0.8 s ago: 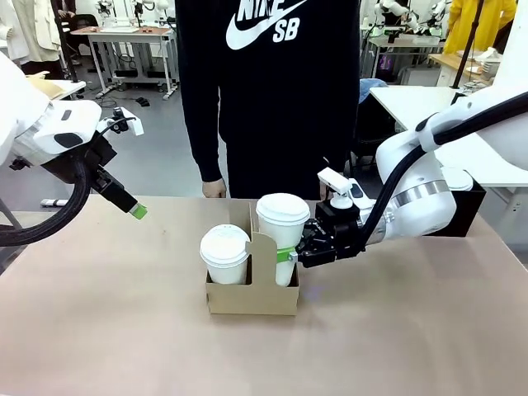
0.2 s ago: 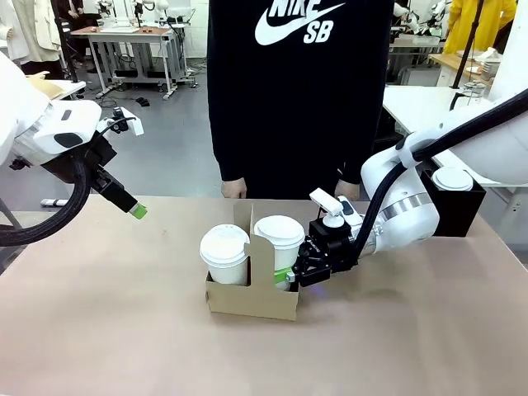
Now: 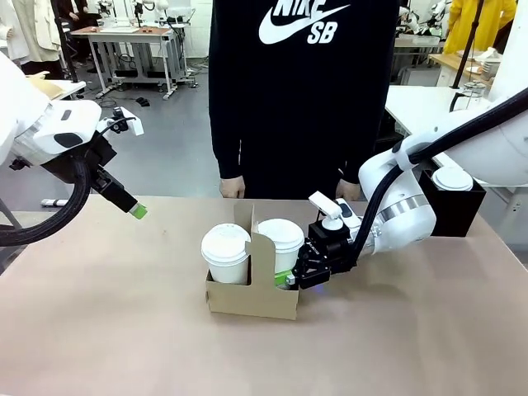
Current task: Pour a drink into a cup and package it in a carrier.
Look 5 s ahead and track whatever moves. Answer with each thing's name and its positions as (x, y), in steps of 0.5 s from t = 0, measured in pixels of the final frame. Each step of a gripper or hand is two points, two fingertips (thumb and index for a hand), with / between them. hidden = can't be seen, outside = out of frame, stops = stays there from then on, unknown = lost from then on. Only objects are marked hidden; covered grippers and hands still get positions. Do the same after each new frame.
white lidded paper cup: (279, 259) (281, 262) (283, 263) (284, 264) (284, 264) (284, 264) (284, 264) (284, 264) (288, 253) (296, 234) (302, 219)
white lidded paper cup: (228, 260) (229, 257) (229, 257) (229, 257) (229, 257) (229, 257) (229, 257) (229, 257) (234, 245) (243, 223) (274, 191)
brown cardboard cup carrier: (252, 273) (252, 271) (253, 272) (253, 272) (253, 272) (253, 272) (253, 272) (253, 272) (258, 261) (265, 242) (292, 209)
hand on the left: (242, 197)/(236, 201) (246, 196)/(240, 200) (247, 196)/(242, 200) (248, 196)/(243, 200) (248, 196)/(243, 200) (249, 196)/(244, 200) (248, 196)/(243, 200) (258, 190)/(254, 195) (272, 182)/(266, 188) (282, 176)/(273, 182) (311, 156)/(300, 162)
hand on the right: (338, 198)/(344, 202) (339, 198)/(345, 202) (340, 198)/(346, 202) (342, 198)/(347, 201) (342, 198)/(348, 200) (341, 198)/(347, 200) (340, 198)/(346, 200) (340, 197)/(346, 200) (339, 187)/(344, 191) (336, 170)/(339, 175) (333, 157)/(336, 162)
robot's right gripper: (256, 257)/(271, 280) (262, 249)/(279, 276) (282, 240)/(299, 266) (306, 233)/(322, 258) (380, 225)/(384, 243) (429, 233)/(427, 247) stops

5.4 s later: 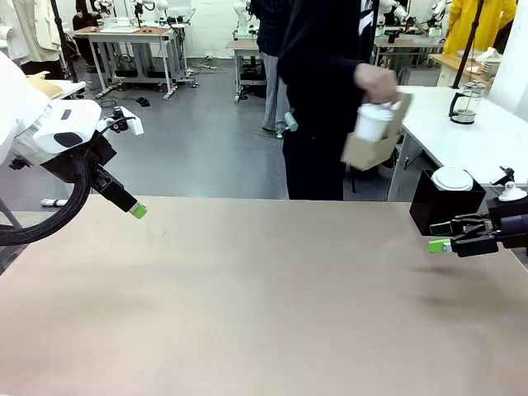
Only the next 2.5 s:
white lidded paper cup: (371, 130) (459, 113) (497, 116) (507, 114) hidden hidden
brown cardboard cup carrier: (376, 136) (452, 119) (487, 121) (489, 116) stops
hand on the left: (395, 97)/(389, 102) (477, 81)/(470, 86) (509, 87)/(504, 94) (510, 81)/(508, 87) (507, 78)/(507, 83) (503, 81)/(497, 87)

